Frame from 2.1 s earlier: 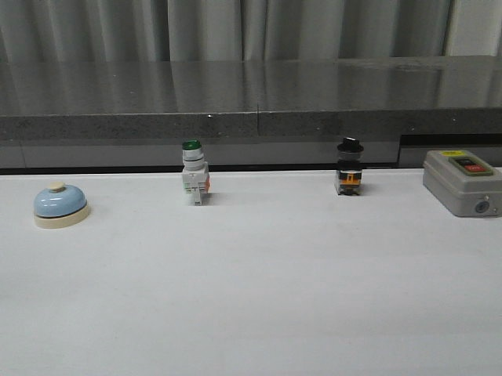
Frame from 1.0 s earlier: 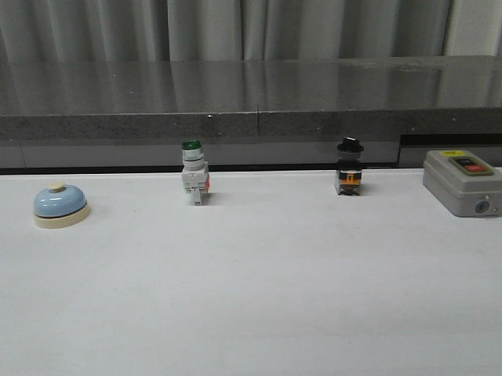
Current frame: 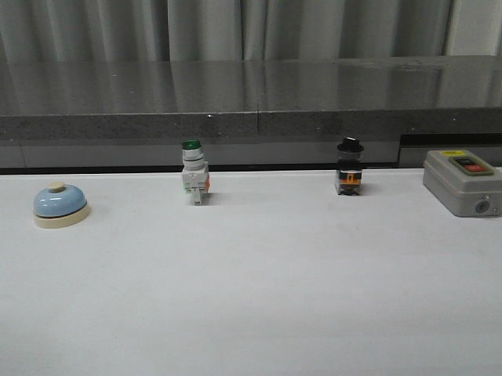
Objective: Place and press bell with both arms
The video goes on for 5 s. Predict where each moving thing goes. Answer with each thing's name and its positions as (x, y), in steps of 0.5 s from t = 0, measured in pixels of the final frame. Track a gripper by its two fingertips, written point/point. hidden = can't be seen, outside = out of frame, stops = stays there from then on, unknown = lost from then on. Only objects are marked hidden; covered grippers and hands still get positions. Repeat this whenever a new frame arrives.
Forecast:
blue bell with cream base: (61, 206) (61, 206) (61, 206) (61, 206) (61, 206) (61, 206) (55, 188) (123, 133) (236, 175) (275, 228) (274, 237)
robot's left gripper: outside outside outside outside/(51, 138) (29, 197)/(80, 197) (35, 217)/(80, 218) (37, 210)/(72, 210) (102, 135)/(138, 136) (232, 187)/(270, 196) (256, 243)/(292, 256) (252, 241)/(298, 258)

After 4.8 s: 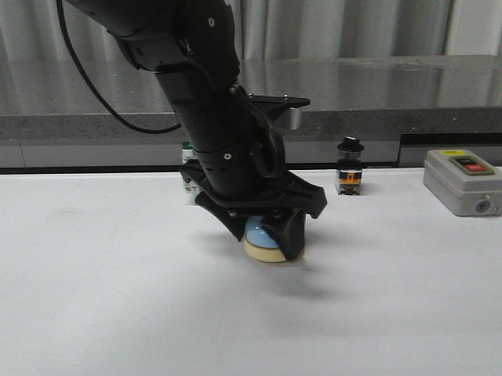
robot's left gripper: (255, 243)/(294, 257) (251, 241)/(299, 259) (248, 131)/(299, 136) (110, 41)/(160, 34) outside outside outside outside outside outside outside

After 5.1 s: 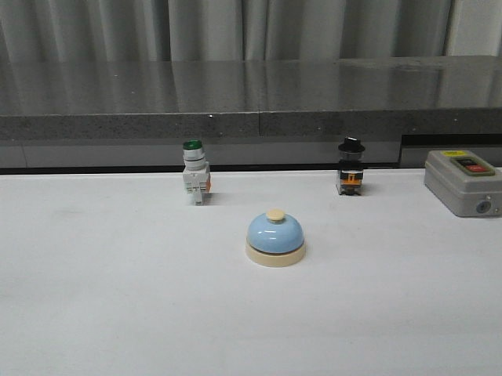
robot's right gripper: outside outside outside outside outside (373, 127)/(373, 127) (285, 181)/(285, 181) (275, 214)/(275, 214) (279, 203)/(279, 203) (355, 54)/(355, 54) outside

